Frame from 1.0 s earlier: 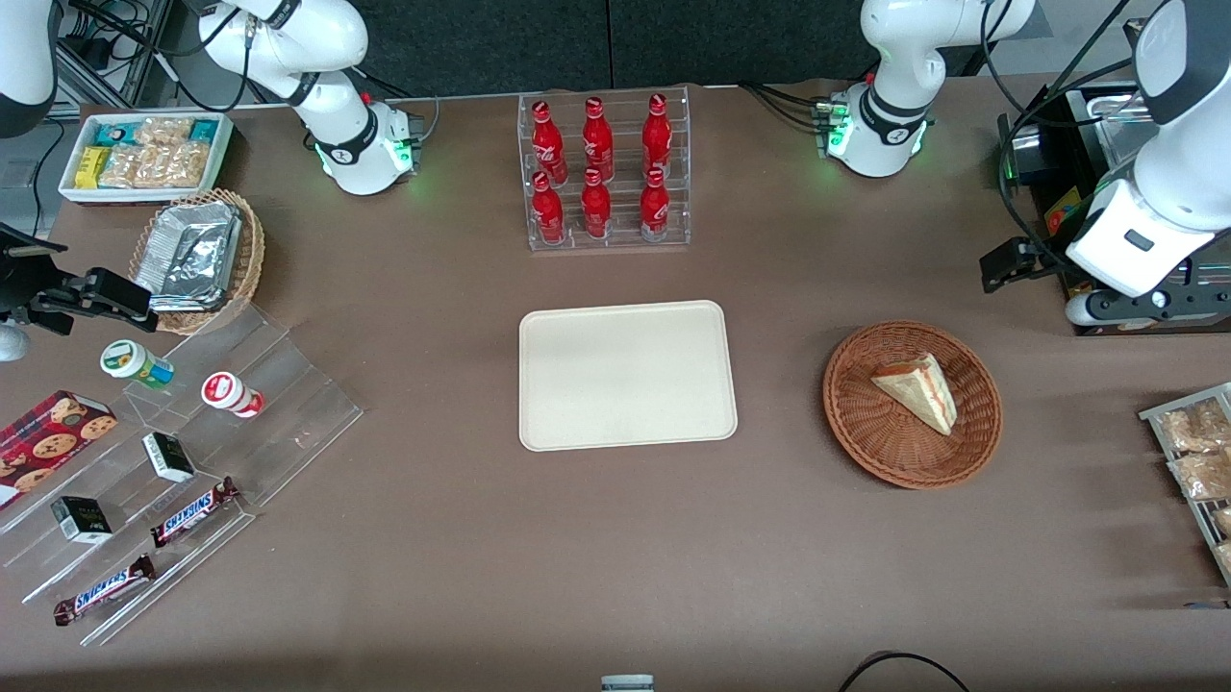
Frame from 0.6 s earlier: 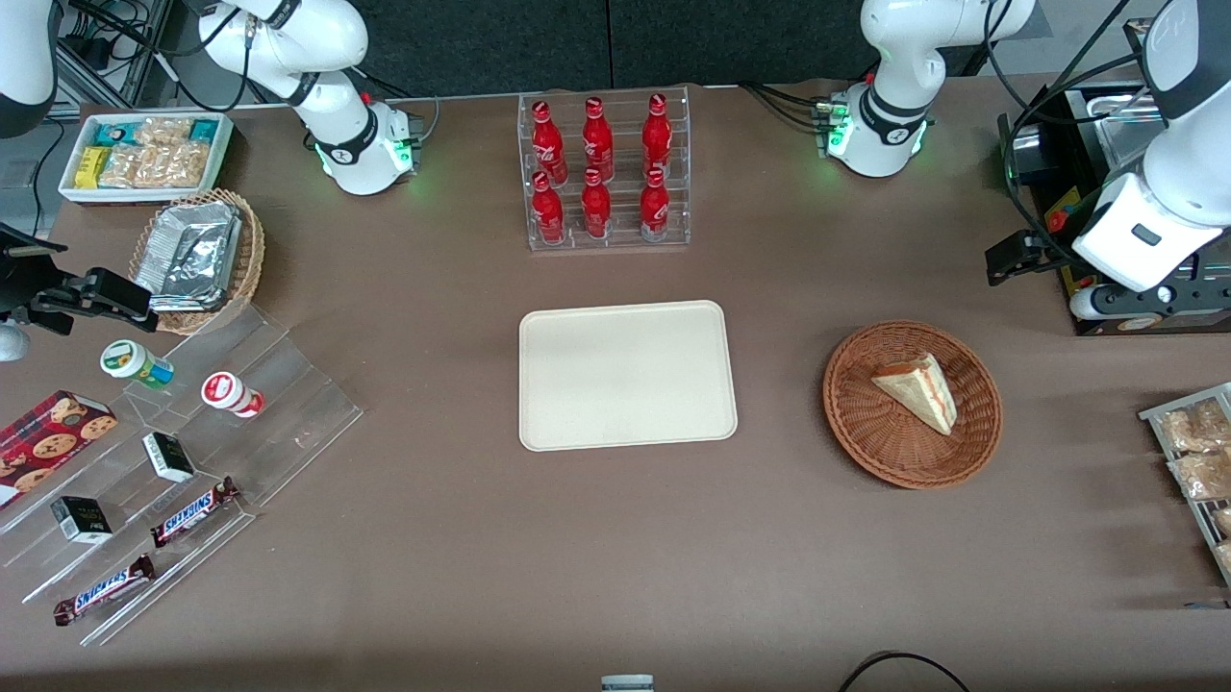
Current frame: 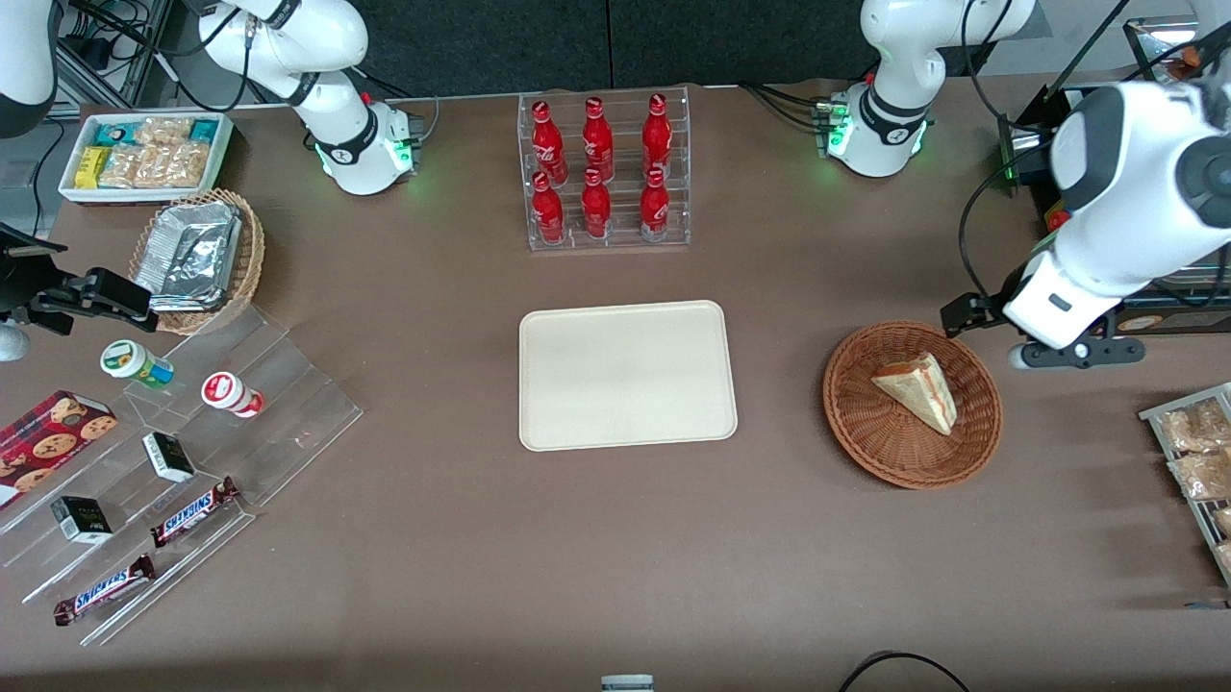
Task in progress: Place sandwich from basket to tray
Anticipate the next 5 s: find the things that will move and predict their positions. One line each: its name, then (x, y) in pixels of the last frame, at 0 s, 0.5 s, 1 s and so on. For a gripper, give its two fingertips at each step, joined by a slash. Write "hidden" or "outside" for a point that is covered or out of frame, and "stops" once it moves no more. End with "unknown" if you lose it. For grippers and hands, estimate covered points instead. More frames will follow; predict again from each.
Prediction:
triangular sandwich: (919, 390) (919, 390) (919, 390) (919, 390) (923, 389) (909, 396) (816, 392) (699, 384) (681, 382) (663, 379) (648, 376)
gripper: (950, 332)/(1016, 328) (924, 367)/(977, 350) (910, 386)/(950, 358) (911, 391)/(938, 363) (922, 386)/(930, 374) (917, 391)/(923, 385) (813, 378)/(821, 374) (690, 363)/(699, 362) (647, 354)/(656, 354) (639, 358)/(663, 357) (621, 363)/(672, 362)

